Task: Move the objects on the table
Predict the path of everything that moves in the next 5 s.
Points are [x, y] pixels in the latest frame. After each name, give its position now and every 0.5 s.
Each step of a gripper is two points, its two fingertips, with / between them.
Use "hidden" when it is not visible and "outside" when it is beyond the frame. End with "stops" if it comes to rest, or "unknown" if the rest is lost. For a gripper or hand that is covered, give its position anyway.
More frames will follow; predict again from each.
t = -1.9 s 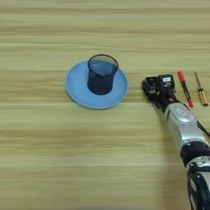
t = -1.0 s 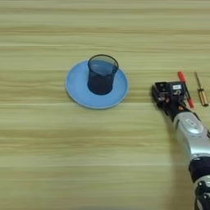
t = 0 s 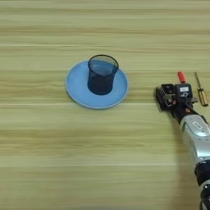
black mesh pen holder: [102, 74] [102, 74] [102, 74] [102, 74] [102, 74] [102, 74] [102, 74] [101, 74] [102, 71] [104, 67] [109, 60]
black two-finger gripper: [157, 88]/[177, 85] [144, 88]/[167, 83] [131, 89]/[158, 80] [116, 90]/[143, 78] [107, 91]/[131, 76] [102, 90]/[123, 73] [98, 87]/[118, 70] [92, 85]/[111, 67] [92, 81]/[111, 63] [94, 77]/[112, 59] [98, 68]/[116, 52]

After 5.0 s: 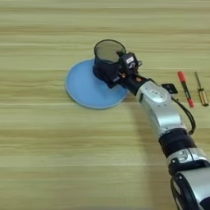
black mesh pen holder: [109, 60] [137, 56] [150, 61] [148, 67] [146, 69] stops
black two-finger gripper: [98, 68]/[116, 52] [125, 62]/[146, 50] [137, 64]/[159, 55] [136, 70]/[157, 61] [134, 71]/[155, 63] [133, 71]/[155, 63] [133, 71]/[155, 62] [138, 79]/[163, 72] [143, 86]/[172, 81] [152, 86]/[181, 83] [152, 86]/[180, 83]

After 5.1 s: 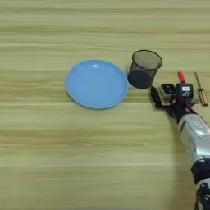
small silver and black cube camera: [168, 91] [168, 91] [165, 90] [148, 92] [132, 88] [117, 79] [105, 80] [101, 83] [101, 84] stops
black two-finger gripper: [152, 86]/[180, 83] [156, 87]/[176, 84] [157, 85]/[172, 83] [138, 88]/[154, 84] [122, 85]/[137, 79] [107, 77]/[121, 71] [95, 79]/[109, 73] [90, 82]/[106, 74] [87, 84]/[109, 72] [88, 73]/[112, 61] [104, 58]/[131, 45]

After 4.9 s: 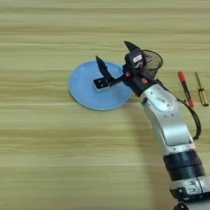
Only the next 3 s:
black two-finger gripper: [96, 56]/[124, 41] [136, 69]/[157, 59] [175, 82]/[190, 77] [198, 91]/[208, 89] [198, 94]/[208, 92] [196, 95]/[208, 93] [193, 93]/[208, 92]

